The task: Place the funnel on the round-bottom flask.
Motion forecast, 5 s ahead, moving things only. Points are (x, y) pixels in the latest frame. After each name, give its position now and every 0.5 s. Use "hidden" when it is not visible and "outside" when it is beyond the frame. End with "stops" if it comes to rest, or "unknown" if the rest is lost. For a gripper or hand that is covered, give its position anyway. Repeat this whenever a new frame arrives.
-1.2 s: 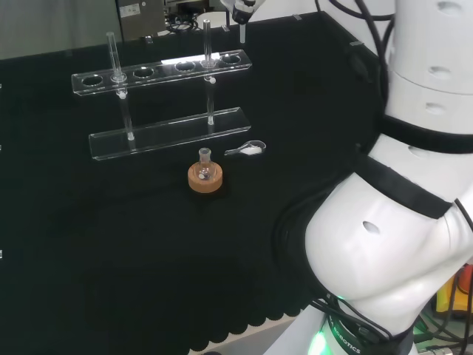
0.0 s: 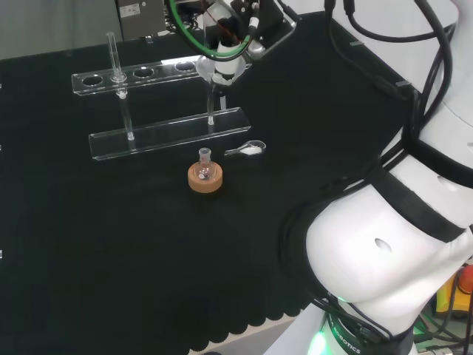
translucent plastic funnel: (222, 77) (215, 91) (209, 104) (199, 112) (199, 116) (201, 118) (201, 120) (201, 122) (201, 124) (201, 126) (201, 129)
robot's hand: (229, 70) (221, 89) (216, 98) (204, 106) (208, 108) (207, 113) (206, 114) (207, 116) (207, 119) (206, 121) (207, 124)

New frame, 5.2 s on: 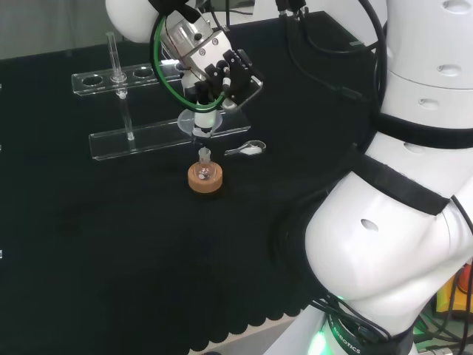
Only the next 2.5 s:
robot's hand: (207, 124) (208, 128) (211, 131) (208, 128) (206, 126) (206, 112)

